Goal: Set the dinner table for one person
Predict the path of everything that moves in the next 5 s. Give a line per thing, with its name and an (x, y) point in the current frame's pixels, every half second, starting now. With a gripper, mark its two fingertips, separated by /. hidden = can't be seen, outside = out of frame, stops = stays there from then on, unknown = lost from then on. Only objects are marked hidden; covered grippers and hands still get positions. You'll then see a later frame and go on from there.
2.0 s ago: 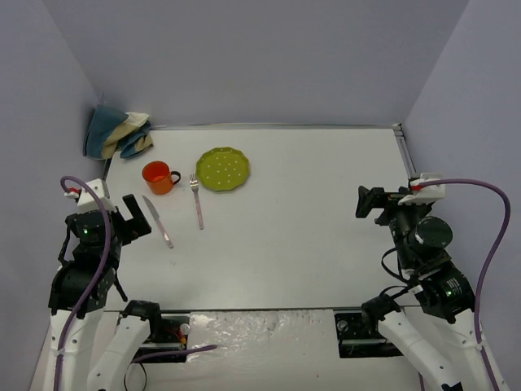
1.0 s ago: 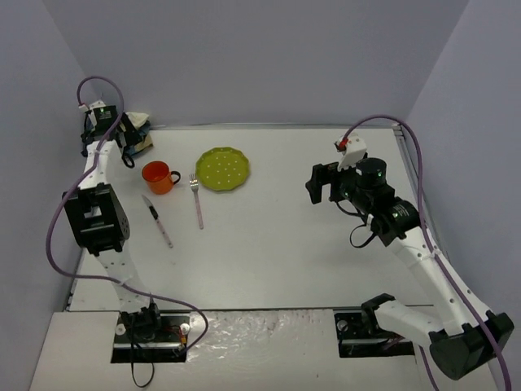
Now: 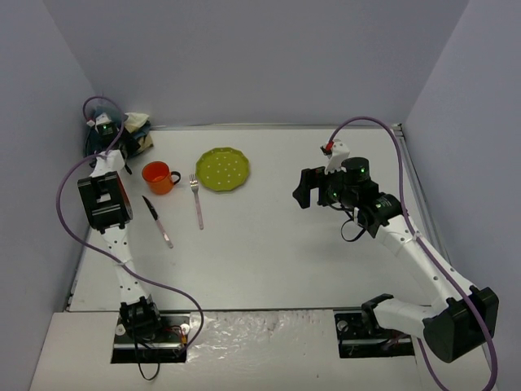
blue and tan striped placemat: (116, 134) (115, 131) (145, 118) (259, 159) (294, 196) (305, 209) (299, 228) stops
robot's left gripper: (126, 154)/(135, 146) (129, 143)/(130, 142) (95, 15)/(97, 14) (261, 110)/(263, 110) (303, 164)/(304, 164) (284, 235)/(287, 235) (244, 219)/(275, 223) (229, 209)/(257, 208) (234, 203)/(256, 202) (245, 201)/(247, 201) (245, 202)/(247, 202)
robot's right gripper: (293, 194)/(320, 186) (293, 194)/(320, 186) (301, 189)/(329, 179) (337, 196)/(370, 189) (346, 206)/(380, 203) (338, 205)/(371, 206) (325, 214)/(356, 218) (335, 221)/(363, 232) (334, 233)/(359, 249) (339, 233)/(360, 253) (350, 230)/(351, 231)

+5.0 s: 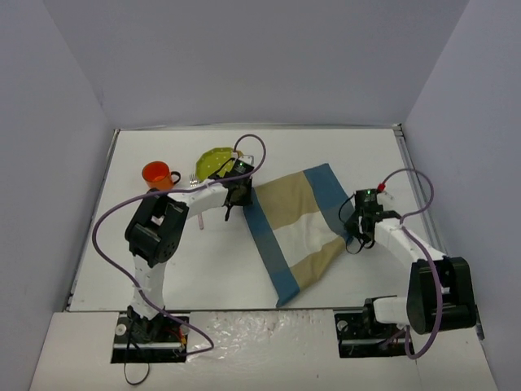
blue and tan striped placemat: (300, 229) (316, 211) (312, 222) (310, 223) (313, 215) (321, 208) stops
robot's left gripper: (245, 202)/(247, 202) (244, 181)/(246, 181) (245, 198)/(247, 198) (245, 202)/(246, 202) (250, 203)/(251, 203) (260, 196)/(262, 196) (240, 192)/(262, 189) (233, 184)/(256, 183) (250, 190)/(263, 190) (246, 191)/(264, 192) (224, 162)/(253, 158)
robot's right gripper: (350, 230)/(351, 231) (357, 177)/(377, 186) (345, 213)/(373, 226) (346, 229)/(369, 247) (366, 226)/(369, 230) (383, 217)/(384, 219) (385, 204)/(396, 215) (352, 189)/(367, 199) (343, 217)/(354, 227) (352, 218)/(362, 229) (368, 164)/(389, 180)

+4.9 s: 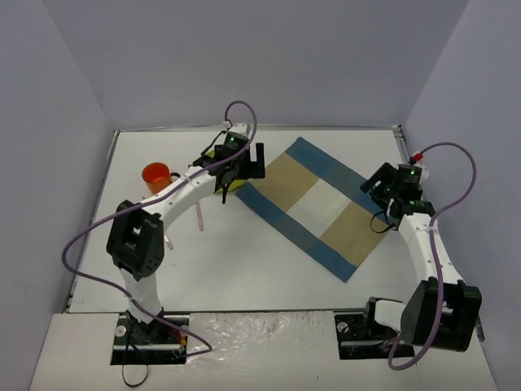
green dotted plate: (222, 169) (222, 169) (222, 169) (222, 169) (223, 169) (223, 167) (222, 164) (229, 159) (263, 165) (312, 177) (321, 184)
robot's left gripper: (234, 170)/(262, 170) (199, 183)/(226, 171) (201, 190)/(223, 175) (205, 191)/(220, 180) (206, 190)/(215, 182) (206, 183)/(208, 182) (197, 168)/(199, 166) (202, 163)/(204, 161) (231, 166)/(233, 164) (283, 174)/(286, 172) (296, 183)/(299, 182)
robot's right gripper: (364, 185)/(379, 198) (371, 152)/(401, 165) (357, 163)/(387, 171) (352, 170)/(382, 177) (348, 173)/(378, 179) (348, 174)/(378, 179) (346, 176)/(375, 181) (344, 179)/(374, 185) stops

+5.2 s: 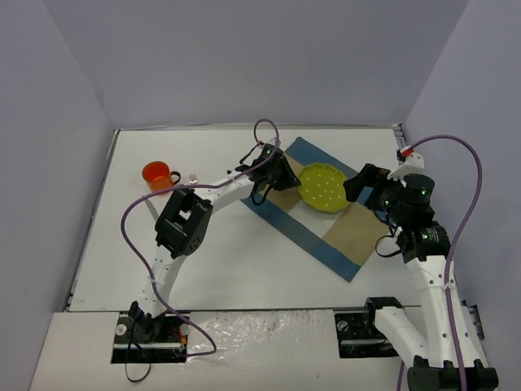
orange mug: (159, 178) (159, 178) (159, 178) (159, 178) (159, 178) (159, 177) (165, 174) (206, 175) (241, 185) (244, 186) (249, 188)
robot's left gripper: (298, 185)/(300, 183) (292, 198)/(303, 193) (238, 170)/(265, 168) (126, 166)/(155, 156) (134, 189)/(150, 180) (140, 181)/(146, 178) (146, 180)/(148, 179) (207, 167)/(209, 167) (228, 183)/(231, 184) (229, 179)/(232, 180) (229, 179)/(232, 179)
robot's right gripper: (345, 183)/(374, 188) (344, 187)/(373, 192) (343, 183)/(374, 185) (327, 183)/(355, 181) (326, 182)/(353, 179) (320, 184)/(346, 181) (290, 189)/(315, 178) (251, 201)/(269, 181) (252, 199)/(265, 184) (254, 199)/(264, 188) (258, 196)/(260, 193)

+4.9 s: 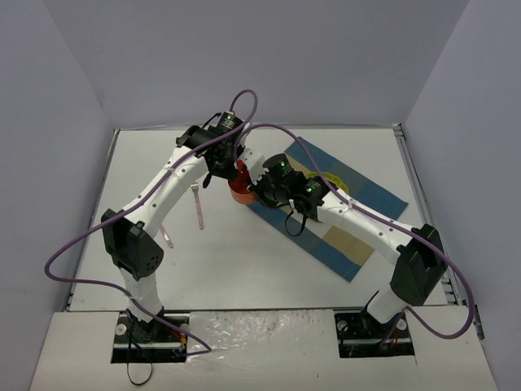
orange mug: (244, 186) (267, 200) (330, 186) (364, 187) (385, 195) stops
robot's left gripper: (229, 179)/(232, 179) (212, 171)/(236, 176) (172, 202)/(204, 200) (157, 218)/(189, 215) (154, 223)/(186, 220) (155, 223)/(188, 220) (157, 223)/(189, 220) (157, 223)/(189, 220) (168, 216)/(197, 208) (184, 212)/(202, 206) (197, 208)/(199, 207)
robot's right gripper: (258, 195)/(260, 193) (278, 209)/(281, 207) (331, 199)/(335, 197) (379, 199)/(384, 200) (385, 208)/(389, 209) (383, 207)/(387, 208) (382, 209)/(386, 209) (382, 196)/(412, 202) (384, 146)/(417, 156) (349, 156)/(381, 159) (344, 166)/(374, 168)

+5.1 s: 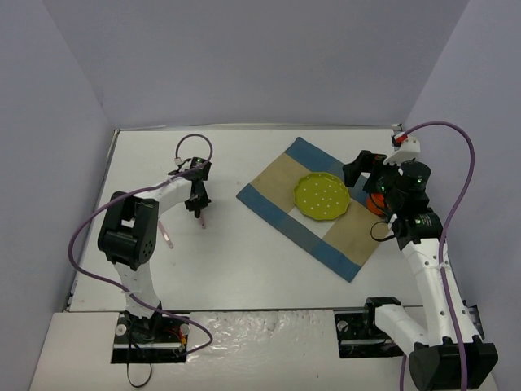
pink-handled fork: (198, 201) (234, 160) (263, 165) (275, 177) stops
pink-handled knife: (158, 221) (158, 221) (158, 221) (158, 221) (158, 221) (158, 221) (158, 221) (158, 221) (158, 221) (164, 214) (200, 181)
robot's left gripper: (196, 209)/(199, 208) (231, 163)/(234, 164) (259, 170)/(262, 172) (272, 182)/(274, 183) (272, 185)/(274, 187) (260, 179)/(274, 186) (166, 178)/(195, 168) (149, 229)/(167, 219) (151, 224)/(160, 218) (154, 223)/(157, 221) (191, 183)/(194, 181)
robot's right gripper: (344, 166)/(375, 169) (345, 172)/(376, 174) (346, 175)/(377, 177) (349, 183)/(381, 185) (352, 187)/(384, 189) (352, 188)/(386, 190) (355, 191)/(389, 191) (350, 192)/(383, 191) (348, 193)/(382, 191) (344, 194)/(376, 191) (318, 188)/(343, 183)

